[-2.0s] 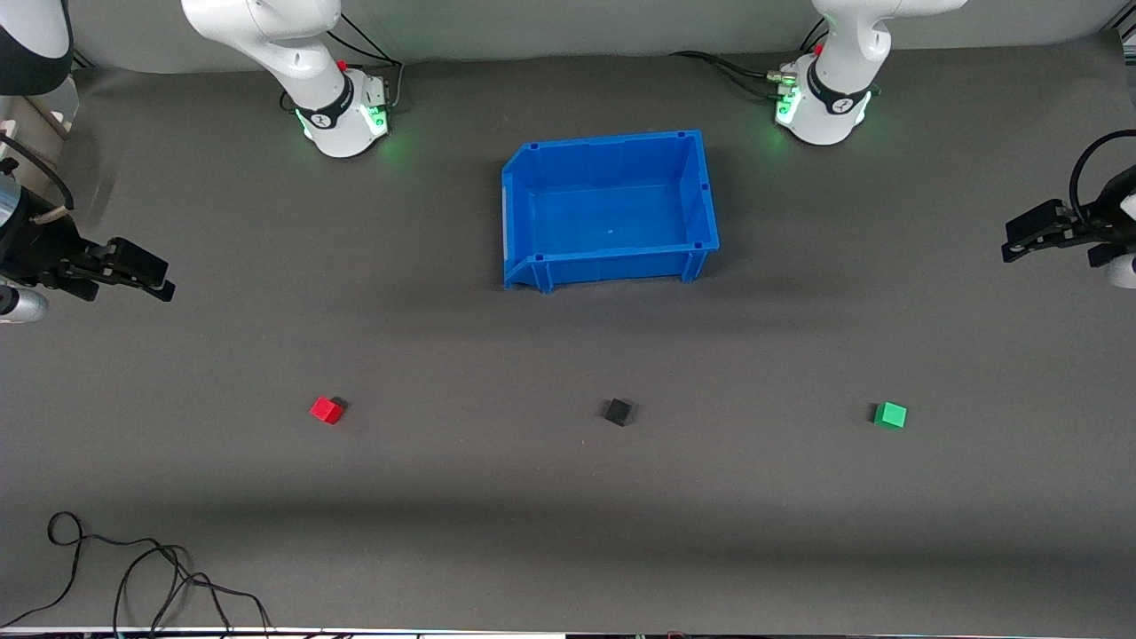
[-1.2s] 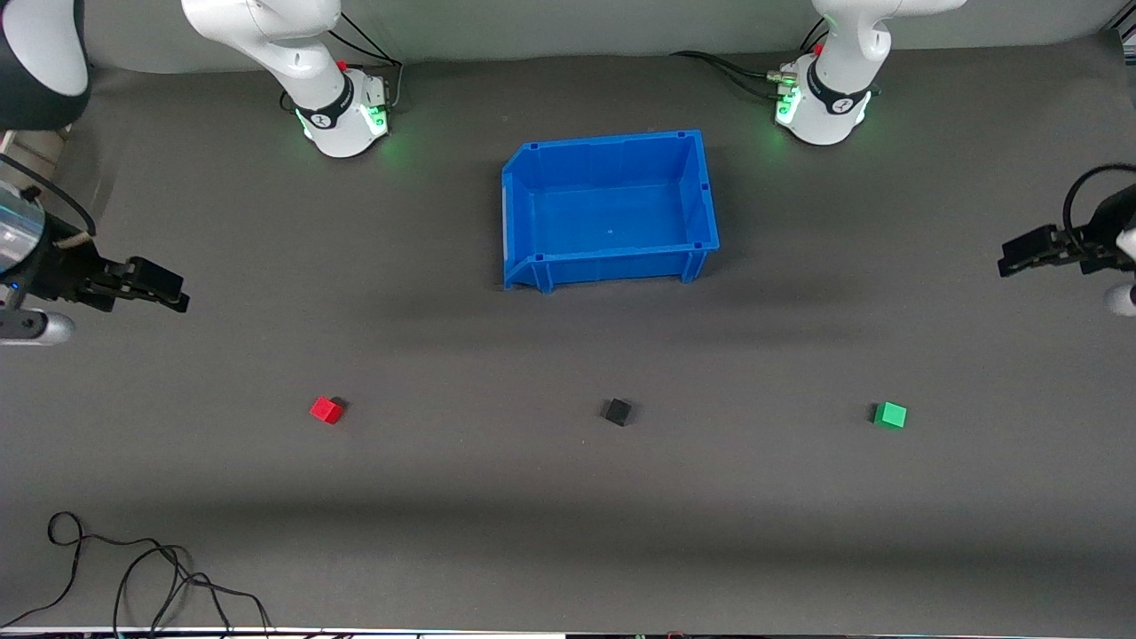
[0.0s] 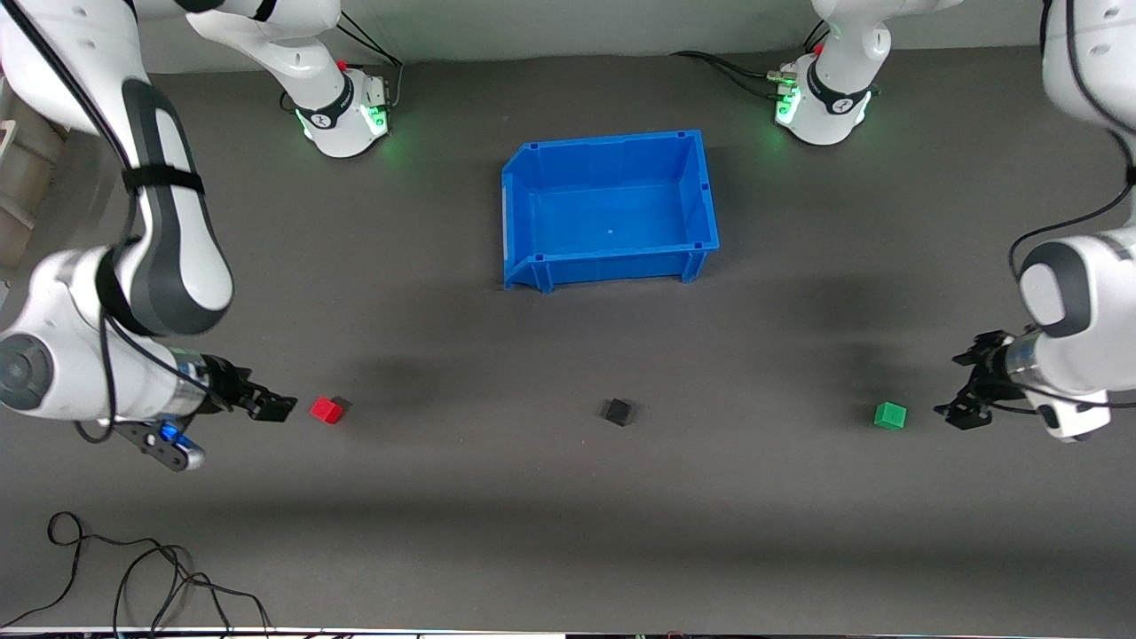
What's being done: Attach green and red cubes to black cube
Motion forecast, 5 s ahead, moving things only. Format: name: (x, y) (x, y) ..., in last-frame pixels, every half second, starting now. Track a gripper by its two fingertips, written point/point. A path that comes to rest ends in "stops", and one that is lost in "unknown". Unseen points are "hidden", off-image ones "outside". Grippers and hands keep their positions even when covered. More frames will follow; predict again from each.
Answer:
red cube: (327, 410) (327, 410) (327, 410) (327, 410) (327, 409) (328, 410) (369, 411) (433, 413) (484, 417) (510, 421) (522, 423)
green cube: (889, 415) (889, 415) (889, 415) (889, 415) (888, 416) (891, 420) (885, 442) (774, 438) (688, 433) (648, 429) (630, 425)
robot's left gripper: (940, 410)/(957, 364) (914, 434)/(924, 392) (903, 438)/(913, 399) (896, 440)/(905, 401) (896, 436)/(901, 412) (896, 434)/(900, 415) (895, 456)/(896, 435) (785, 457)/(782, 434) (684, 437)/(683, 417) (643, 436)/(644, 417) (632, 430)/(635, 411)
robot's right gripper: (250, 377)/(292, 404) (282, 400)/(319, 427) (296, 405)/(332, 430) (304, 404)/(340, 427) (313, 408)/(337, 423) (319, 412)/(334, 422) (358, 411)/(369, 426) (433, 408)/(438, 429) (488, 409)/(489, 430) (509, 417)/(508, 438) (524, 417)/(523, 438)

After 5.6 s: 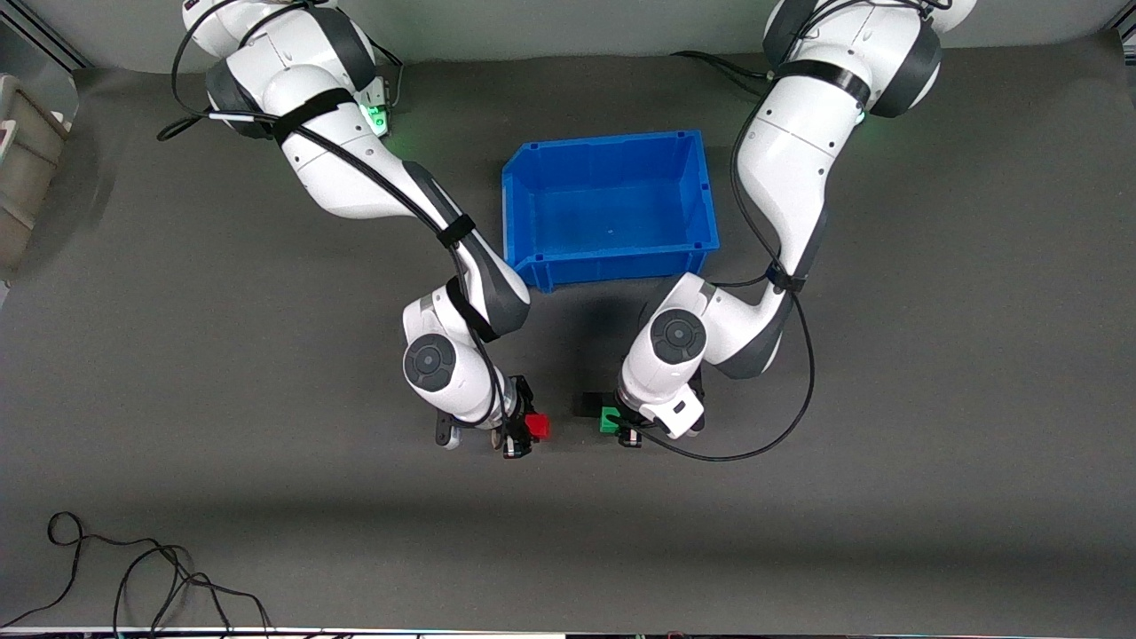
red cube: (536, 426) (555, 421) (566, 416) stops
robot's left gripper: (620, 433)/(620, 414) (614, 437)/(612, 418) (617, 441)/(616, 422) (612, 444)/(611, 412) (622, 458)/(620, 412) (692, 472)/(696, 422) (770, 463)/(792, 414) (851, 432)/(897, 397) (933, 329)/(1003, 322) (978, 264)/(1053, 256) (978, 244)/(1054, 238)
robot's right gripper: (535, 419)/(534, 440) (554, 417)/(554, 437) (563, 411)/(564, 431) (570, 406)/(571, 426) (571, 401)/(573, 436) (568, 401)/(572, 438) (490, 370)/(509, 411) (300, 290)/(351, 325) (215, 300)/(277, 323) (191, 308)/(259, 321) (168, 306)/(237, 315)

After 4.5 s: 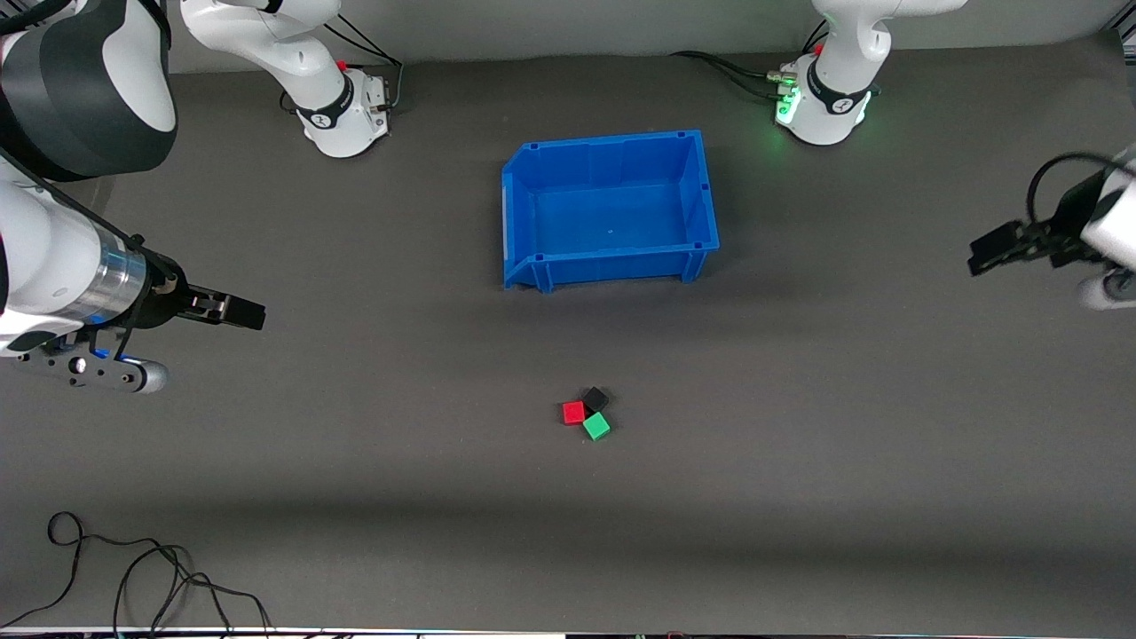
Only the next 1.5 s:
robot's left gripper: (975, 269)/(1049, 261) (979, 243)/(1056, 236) (972, 266)/(1047, 263) (982, 280)/(1054, 275)
robot's right gripper: (192, 307)/(259, 321) (171, 307)/(240, 316) (143, 287)/(207, 296) (104, 279)/(167, 286)

